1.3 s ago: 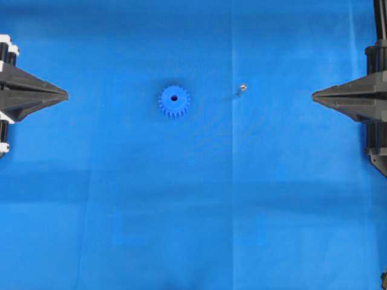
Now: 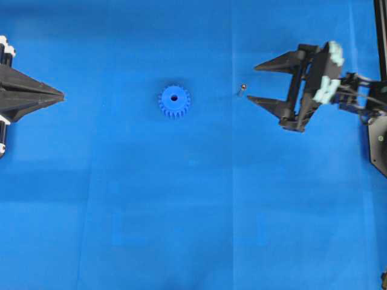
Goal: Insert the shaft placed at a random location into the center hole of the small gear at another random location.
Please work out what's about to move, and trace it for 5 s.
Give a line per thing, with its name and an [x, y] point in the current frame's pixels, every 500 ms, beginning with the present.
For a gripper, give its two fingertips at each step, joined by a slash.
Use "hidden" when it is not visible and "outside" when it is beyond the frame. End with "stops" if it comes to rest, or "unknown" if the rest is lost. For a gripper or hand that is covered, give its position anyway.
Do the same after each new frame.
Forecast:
small metal shaft: [242, 90] [242, 90] [242, 90] [238, 89] [228, 87] [218, 85] [200, 85] [177, 87] [172, 91] [172, 94] [172, 96]
robot's right gripper: [248, 95]/[257, 67] [235, 96]/[244, 72] [239, 88]/[240, 84] [239, 84]/[241, 80] [245, 74]/[246, 70] [227, 80]/[228, 77] [180, 83]/[181, 79] [165, 87]/[166, 83] [165, 90]/[165, 87] [164, 93]/[165, 90] [165, 96]/[166, 92]

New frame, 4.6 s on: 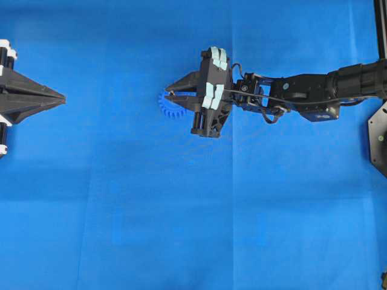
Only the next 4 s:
robot's right gripper: [164, 94]/[165, 90] [165, 96]/[166, 93] [166, 97]/[166, 93] [163, 106]/[169, 84] [162, 111]/[170, 79] [161, 95]/[170, 59] [167, 90]/[175, 52] [203, 97]/[211, 59] [233, 105]/[239, 67]

